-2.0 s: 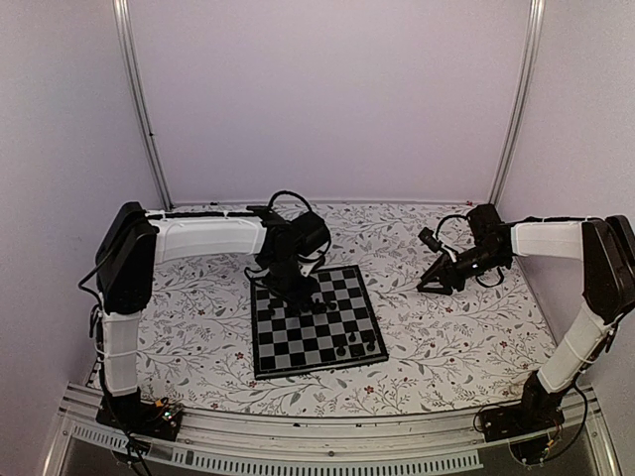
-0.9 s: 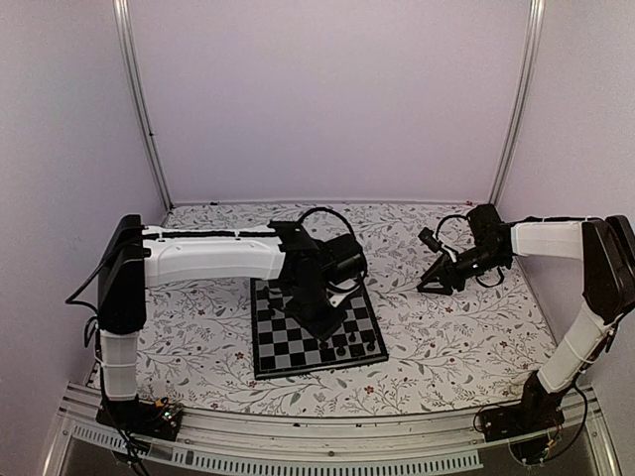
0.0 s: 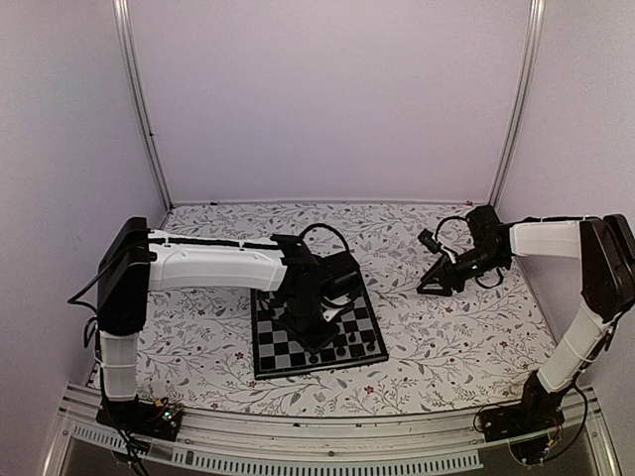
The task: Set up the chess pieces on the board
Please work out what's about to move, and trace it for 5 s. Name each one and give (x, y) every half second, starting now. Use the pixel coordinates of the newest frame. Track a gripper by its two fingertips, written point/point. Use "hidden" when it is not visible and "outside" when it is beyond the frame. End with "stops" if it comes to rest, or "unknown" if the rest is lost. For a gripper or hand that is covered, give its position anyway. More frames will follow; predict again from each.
black rook: (272, 310) (272, 310) (272, 310) (272, 310) (272, 310) (267, 309) (266, 348) (268, 364) stops
robot's left gripper: (313, 349)/(316, 352) (310, 345)/(317, 351) (308, 304)/(323, 314) (258, 298)/(273, 304) (265, 306)/(276, 310) (263, 306)/(267, 307) (264, 346)/(268, 348) (269, 359)/(272, 361) (265, 363)/(269, 365) (261, 359)/(271, 365) (267, 306)/(285, 314)
robot's right gripper: (419, 290)/(423, 281) (418, 291)/(422, 282) (418, 291)/(422, 283) (418, 293)/(422, 284) (418, 296)/(422, 288) (418, 296)/(422, 287) (413, 299)/(417, 290) (419, 286)/(431, 267) (420, 280)/(437, 258) (419, 280)/(436, 258) (436, 250)/(461, 232)

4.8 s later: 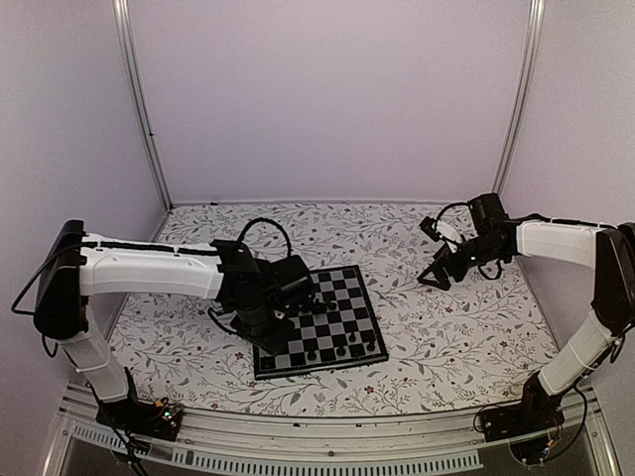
black pawn: hidden hidden (289, 307) (283, 307) (278, 306) (256, 336) (262, 344) (266, 348) stops
robot's left gripper: (262, 341)/(280, 350) (269, 294)/(284, 300) (282, 299)/(291, 303) (284, 303)/(291, 307) (282, 302)/(283, 303) (259, 332)/(261, 334) (264, 348)/(266, 349) (263, 339)/(273, 345) (286, 294)/(296, 299) (290, 292)/(299, 296) (292, 300)/(299, 303)
robot's right gripper: (419, 279)/(436, 258) (471, 233)/(497, 225) (460, 246)/(475, 235) (456, 252)/(469, 241) (455, 253)/(467, 244) (452, 257)/(463, 248) stops

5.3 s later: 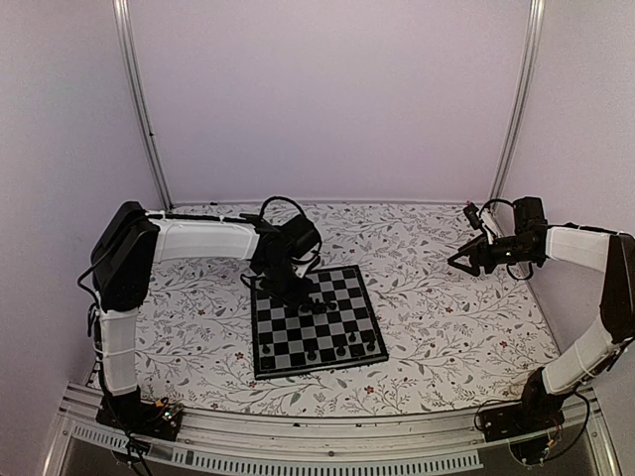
black pawn: (296, 306) (280, 309) (280, 346) stops
black pawn: hidden (300, 296) hidden hidden hidden hidden (300, 296) (300, 296) (300, 296) (294, 299) (285, 316)
robot's left gripper: (294, 303)/(297, 304) (281, 306)/(283, 307) (280, 345)/(282, 347) (280, 345)/(282, 346) (279, 344)/(284, 348) (289, 315)/(298, 322) (296, 281)/(306, 285) (292, 287)/(301, 291) (292, 288)/(301, 292) (293, 290)/(296, 292) (286, 320)/(288, 321)
robot's right gripper: (450, 261)/(460, 251) (449, 263)/(459, 254) (447, 264)/(457, 255) (447, 263)/(457, 254) (447, 265)/(456, 255) (446, 266)/(456, 257) (446, 267)/(456, 257) (446, 268)/(455, 259) (446, 269)/(455, 260) (446, 269)/(455, 260) (439, 273)/(447, 263)

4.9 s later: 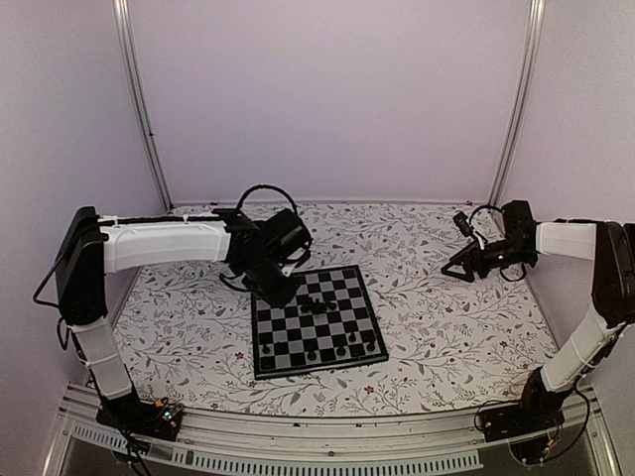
black pawn: (281, 306) (295, 341) stops
black pawn: (305, 307) hidden hidden hidden (305, 307) (305, 307) (305, 307) (305, 307) (301, 303) (295, 321) (303, 339)
robot's left gripper: (282, 301)/(284, 302) (294, 339)/(296, 340) (295, 343)/(298, 346) (292, 338)/(299, 345) (306, 288)/(314, 294) (306, 292)/(314, 297) (308, 294)/(312, 297) (308, 296)/(312, 298) (305, 297)/(308, 299) (296, 312)/(298, 314) (306, 338)/(307, 339)

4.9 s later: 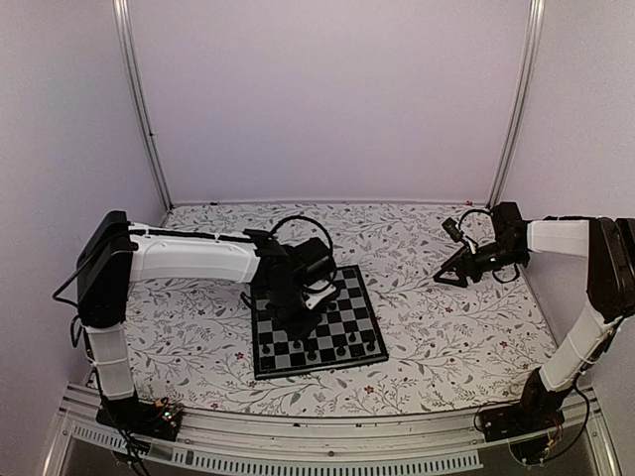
tall black chess piece: hidden hidden hidden hidden hidden (276, 300) (276, 300) (276, 300) (276, 300) (299, 273) (330, 272)
robot's left gripper: (304, 336)/(306, 337) (312, 339)/(314, 341) (313, 340)/(315, 342) (313, 341)/(315, 343) (308, 341)/(314, 346) (300, 296)/(313, 307) (265, 282)/(279, 293) (267, 289)/(279, 299) (269, 292)/(275, 296) (275, 274)/(280, 278) (327, 275)/(332, 279)
robot's right gripper: (435, 278)/(443, 268) (435, 278)/(443, 268) (435, 279)/(443, 268) (434, 280)/(442, 270) (434, 281)/(442, 270) (433, 281)/(442, 270) (433, 281)/(442, 271) (433, 283)/(441, 273) (432, 284)/(441, 274) (433, 247)/(446, 234) (383, 242)/(383, 230)

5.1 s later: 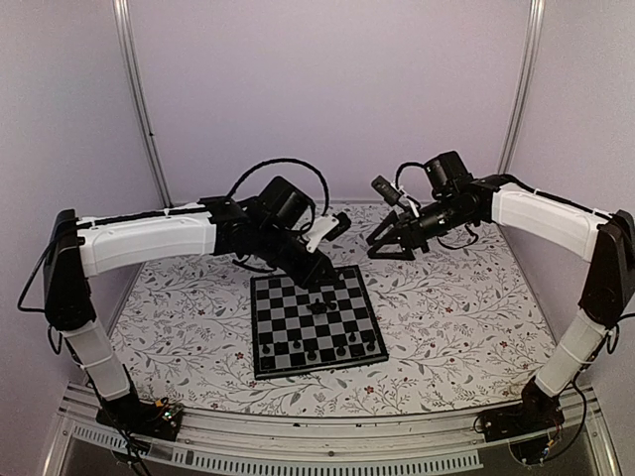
tall black chess piece: (337, 279) (351, 269) (351, 269) (349, 275) (340, 334) (331, 338) (328, 349) stops
robot's left gripper: (332, 277)/(336, 281) (347, 270)/(352, 273) (349, 269)/(354, 272) (325, 276)/(335, 284) (262, 210)/(276, 220) (247, 215)/(260, 224) (247, 213)/(261, 221) (249, 214)/(263, 222) (251, 215)/(264, 223) (252, 217)/(266, 225) (255, 220)/(268, 228)
robot's right gripper: (371, 254)/(370, 242) (358, 262)/(359, 255) (353, 265)/(352, 263) (354, 268)/(353, 267) (344, 332)/(343, 328) (332, 335)/(331, 330) (329, 353)/(328, 348) (326, 350)/(326, 346) (328, 355)/(326, 345) stops

